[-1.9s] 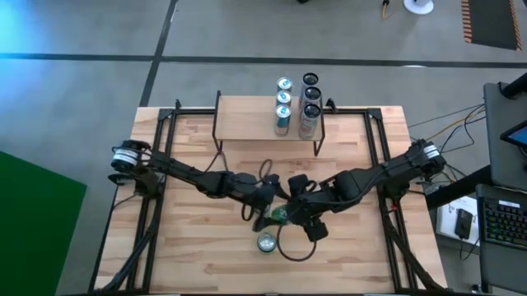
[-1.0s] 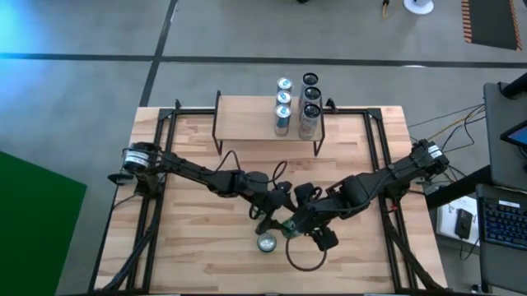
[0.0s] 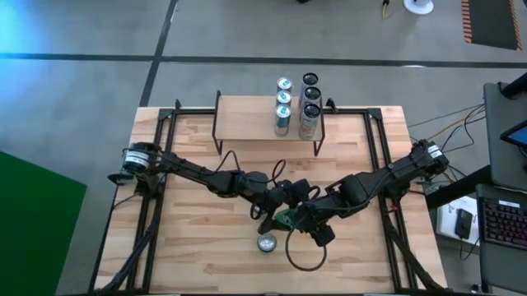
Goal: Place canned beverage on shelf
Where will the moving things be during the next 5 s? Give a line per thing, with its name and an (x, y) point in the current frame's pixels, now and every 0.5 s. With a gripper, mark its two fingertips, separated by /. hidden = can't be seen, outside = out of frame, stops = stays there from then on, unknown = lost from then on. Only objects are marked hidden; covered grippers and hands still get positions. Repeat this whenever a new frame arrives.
green soda can: (289, 219) (290, 216) (288, 207) (270, 174) (266, 137) (264, 99) (260, 92) stops
robot's left gripper: (302, 212)/(294, 232) (301, 213)/(294, 230) (301, 202)/(297, 221) (282, 172)/(281, 192) (258, 107)/(261, 124) (269, 91)/(270, 104) (264, 84)/(267, 97) (264, 83)/(267, 96) (262, 80)/(267, 94) (259, 76)/(264, 91) (262, 82)/(266, 98)
robot's right gripper: (300, 227)/(291, 209) (301, 227)/(293, 206) (318, 206)/(319, 185) (318, 208)/(323, 190) (314, 191)/(323, 175) (319, 176)/(328, 163) (323, 165)/(333, 151) (323, 164)/(332, 150) (322, 165)/(331, 152) stops

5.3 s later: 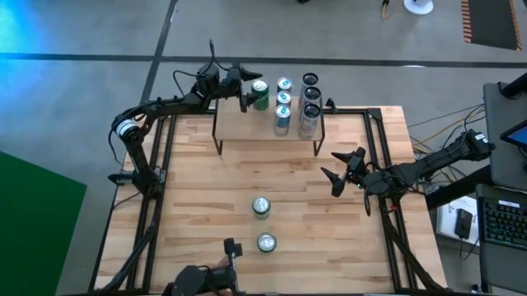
green soda can: (261, 208) (261, 208) (261, 208) (261, 208) (261, 208) (261, 208) (261, 202) (260, 176) (258, 138) (254, 120) (256, 115)
robot's left gripper: (262, 76)/(266, 92) (245, 77)/(251, 93) (241, 119)/(243, 137) (251, 170)/(252, 191) (265, 195)/(260, 216) (268, 194)/(264, 214) (267, 198)/(263, 214) (263, 169)/(264, 185) (258, 119)/(264, 134) (252, 106)/(259, 120) (255, 102)/(263, 115)

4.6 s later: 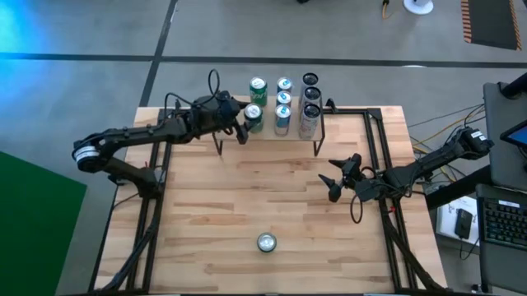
green soda can: (254, 118) (257, 114) (254, 109) (254, 109) (254, 109) (257, 108) stops
robot's left gripper: (252, 105)/(260, 119) (255, 101)/(263, 114) (249, 93)/(260, 108) (250, 94)/(261, 109) (237, 96)/(248, 112) (237, 99)/(248, 111) (236, 105)/(246, 117) (242, 154)/(246, 171) (255, 206)/(252, 225) (263, 233)/(258, 252) (274, 238)/(268, 262)
robot's right gripper: (319, 175)/(328, 162) (319, 175)/(328, 162) (319, 175)/(328, 162) (319, 175)/(328, 162) (320, 175)/(330, 163) (320, 175)/(329, 163) (320, 176)/(329, 164) (313, 186)/(319, 172) (301, 213)/(305, 197) (299, 222)/(302, 205) (295, 229)/(300, 213)

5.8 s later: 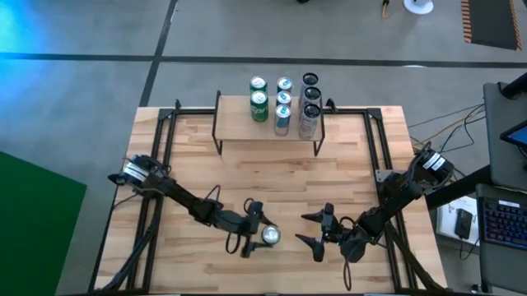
green soda can: (271, 236) (258, 184) (253, 144) (256, 127) (262, 120) stops
robot's left gripper: (278, 229)/(274, 246) (260, 173)/(263, 189) (250, 127)/(257, 142) (256, 112)/(265, 125) (261, 109)/(270, 121) (258, 109)/(267, 121) (260, 110)/(270, 125) (232, 107)/(243, 125) (218, 128)/(225, 147) (207, 134)/(213, 150) (204, 138)/(209, 153)
robot's right gripper: (296, 235)/(301, 218) (294, 217)/(302, 202) (290, 207)/(296, 192) (302, 194)/(308, 179) (312, 188)/(317, 173) (315, 184)/(319, 169) (314, 185)/(318, 170) (314, 185)/(318, 170) (314, 187)/(315, 169) (326, 170)/(326, 152) (329, 171)/(330, 155)

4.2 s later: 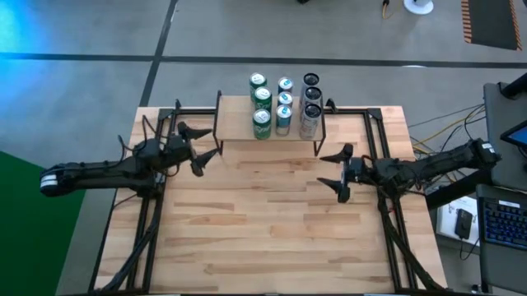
robot's left gripper: (213, 130)/(220, 147) (204, 136)/(210, 152) (204, 141)/(208, 157) (205, 145)/(207, 151) (206, 150)/(206, 150) (203, 145)/(203, 145) (206, 154)/(206, 154) (204, 153)/(204, 153) (208, 162)/(208, 162) (211, 166)/(211, 166) (207, 159)/(207, 159)
robot's right gripper: (317, 179)/(319, 160) (327, 169)/(328, 153) (332, 170)/(333, 154) (333, 166)/(334, 154) (332, 160)/(332, 160) stops

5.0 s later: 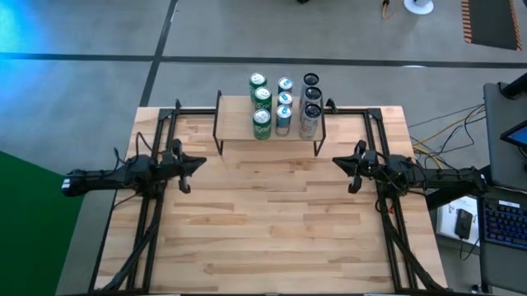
robot's left gripper: (207, 159)/(207, 159) (203, 149)/(203, 149) stops

